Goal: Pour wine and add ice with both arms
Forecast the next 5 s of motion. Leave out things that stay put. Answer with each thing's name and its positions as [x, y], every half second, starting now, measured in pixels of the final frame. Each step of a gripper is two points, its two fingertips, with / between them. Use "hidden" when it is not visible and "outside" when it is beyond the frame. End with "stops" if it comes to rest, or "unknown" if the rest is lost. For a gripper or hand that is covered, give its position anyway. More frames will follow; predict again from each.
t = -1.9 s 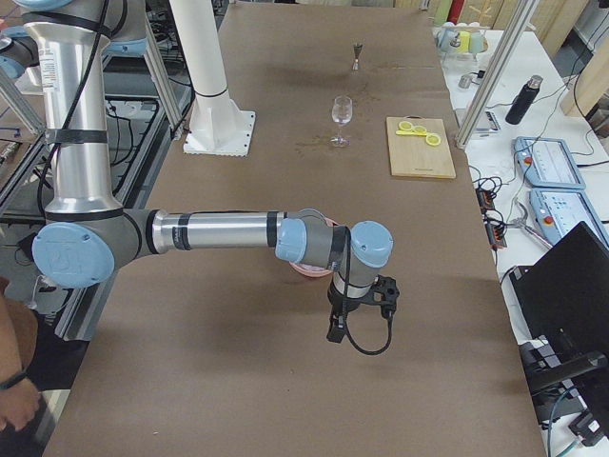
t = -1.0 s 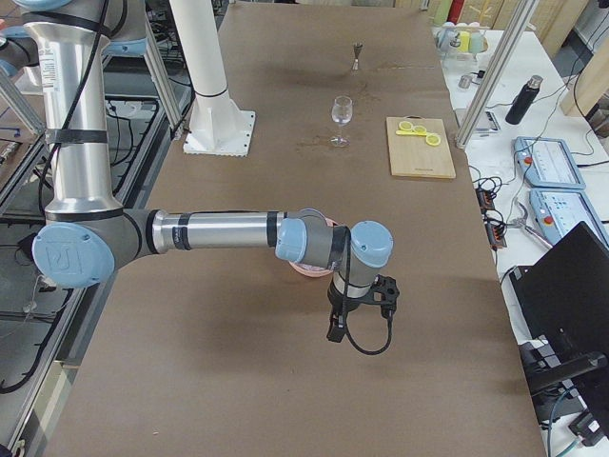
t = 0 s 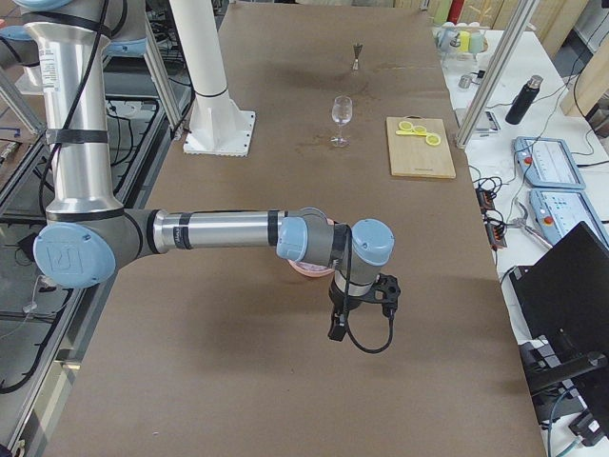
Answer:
robot's left gripper: outside outside outside [355, 7]/[354, 15] [348, 20]/[349, 27] [344, 38]/[346, 47] [346, 45]/[349, 54] [352, 48]/[355, 57] [355, 51]/[358, 60] stops

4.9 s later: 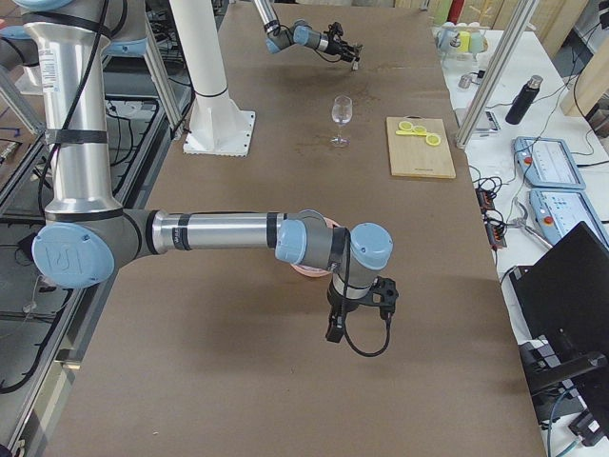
steel jigger: [357, 56] [357, 56] [357, 56] [357, 56] [358, 52] [360, 47] [362, 45] [363, 44] [362, 51] [357, 59] [352, 67]
robot's left gripper: [356, 53]/[359, 62] [357, 53]/[361, 62] [358, 55]/[362, 63] [360, 57]/[362, 62] [361, 57]/[362, 60] [365, 52]/[366, 54] [368, 49]/[368, 51] [369, 50]/[369, 52] [367, 59]/[366, 61] [362, 68]/[360, 70] [357, 75]/[355, 77]

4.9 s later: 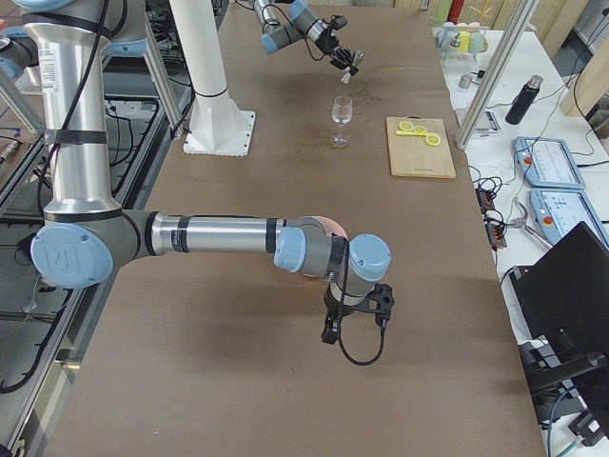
steel jigger: [352, 67] [349, 69] [344, 73] [338, 76] [334, 77] [329, 78] stops
robot's left gripper: [357, 75]/[355, 76] [353, 78]/[351, 79] [347, 79]/[344, 80] [342, 85]/[340, 86] [335, 90]/[333, 92] stops
robot's right gripper: [331, 304]/[326, 337] [330, 305]/[324, 338] [330, 304]/[324, 337] [337, 297]/[333, 330] [342, 288]/[340, 321] stops

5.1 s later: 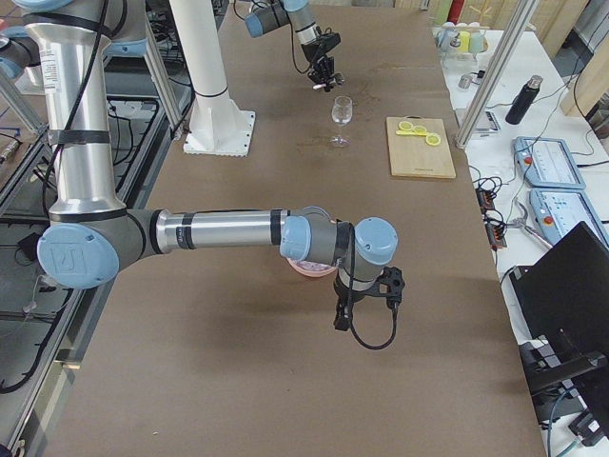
steel jigger: [328, 83] [329, 82] [329, 82] [328, 79] [328, 77] [328, 74] [330, 71] [331, 68] [332, 67] [334, 65] [341, 57]
robot's left gripper: [331, 91]/[328, 94] [331, 90]/[328, 93] [333, 90]/[330, 93] [330, 89]/[327, 92] [329, 84]/[326, 87] [332, 79]/[329, 83] [333, 78]/[329, 81] [333, 74]/[329, 77] stops

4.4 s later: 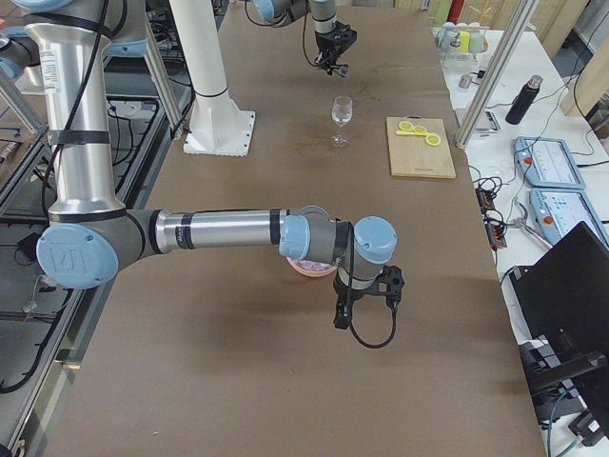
steel jigger: [332, 67] [339, 59] [346, 51] [353, 44] [361, 37] [364, 34] [362, 41] [358, 53] [356, 60] [354, 62] [352, 65]
robot's left gripper: [333, 73]/[330, 77] [333, 75]/[330, 78] [340, 65]/[337, 68] [358, 52]/[356, 55] [366, 42]/[366, 44] [368, 39]/[370, 41] [366, 44]/[369, 45] [361, 59]/[364, 61] [360, 63]/[363, 64] [357, 64]/[360, 66] [354, 67]/[357, 69]
robot's right gripper: [341, 289]/[338, 322] [342, 289]/[338, 322] [341, 288]/[338, 321] [344, 285]/[341, 318] [349, 278]/[347, 311] [354, 273]/[353, 306] stops

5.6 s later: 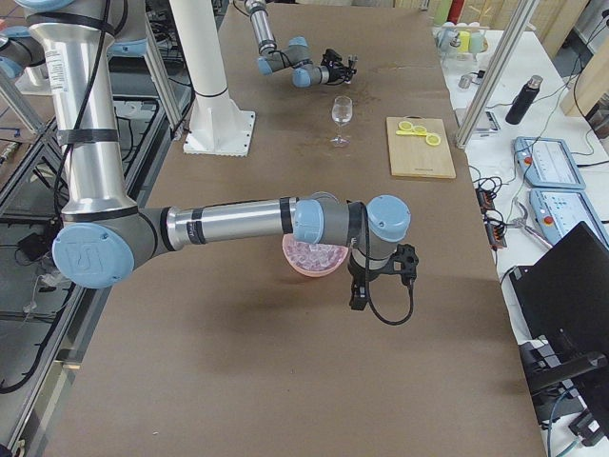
robot's left gripper: [353, 71]/[356, 73] [353, 72]/[355, 74] [352, 71]/[355, 74] [351, 70]/[356, 75] [346, 67]/[357, 77] [345, 65]/[356, 75] [343, 57]/[355, 68] [342, 49]/[354, 60] [344, 36]/[355, 48] [353, 21]/[360, 37] [370, 6]/[372, 25]
robot's right gripper: [355, 272]/[354, 304] [355, 271]/[354, 304] [355, 271]/[354, 304] [354, 271]/[354, 304] [354, 271]/[353, 303] [354, 270]/[353, 302] [354, 270]/[353, 303] [354, 270]/[353, 303] [357, 265]/[357, 298] [358, 260]/[358, 293] [359, 251]/[360, 283]

